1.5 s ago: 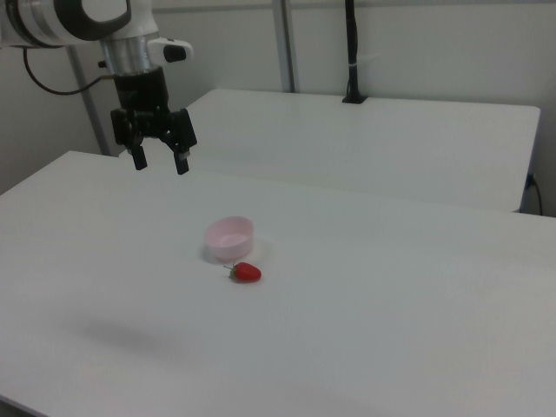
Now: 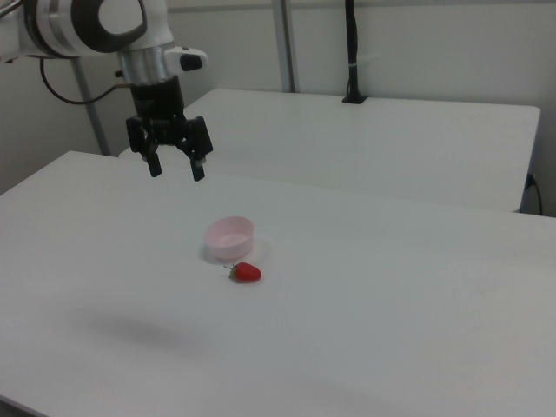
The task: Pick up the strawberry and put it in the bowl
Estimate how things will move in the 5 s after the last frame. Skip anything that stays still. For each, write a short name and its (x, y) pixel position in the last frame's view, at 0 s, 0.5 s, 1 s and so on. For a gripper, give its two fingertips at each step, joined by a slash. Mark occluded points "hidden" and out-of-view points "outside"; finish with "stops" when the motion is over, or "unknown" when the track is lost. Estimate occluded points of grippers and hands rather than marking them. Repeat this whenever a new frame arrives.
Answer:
red strawberry: (246, 273) (246, 273) (246, 273) (246, 273) (246, 273) (246, 272) (247, 270) (247, 270) (252, 262) (254, 248) (230, 226)
gripper: (199, 178)/(160, 175) (232, 198)/(187, 202) (251, 238)/(209, 250) (263, 262)/(226, 279) (263, 267)/(231, 284) (261, 276)/(246, 285) (263, 270)/(236, 283) (259, 269)/(232, 281) (257, 271)/(239, 279) (269, 248)/(251, 256) (239, 220)/(221, 223)

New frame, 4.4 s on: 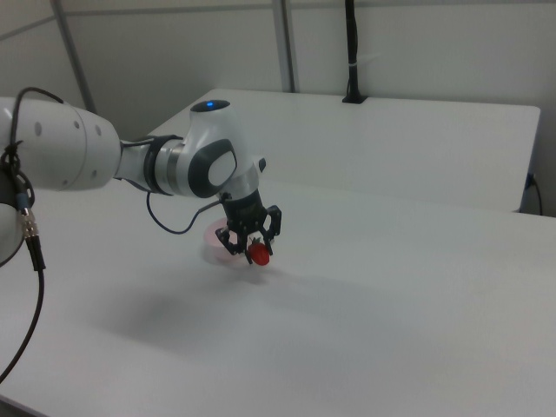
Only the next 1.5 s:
red strawberry: (259, 253) (235, 231) (224, 224) (231, 238)
gripper: (270, 255)/(252, 263) (247, 222)/(228, 225) (235, 230)/(218, 229) (246, 219)/(213, 217)

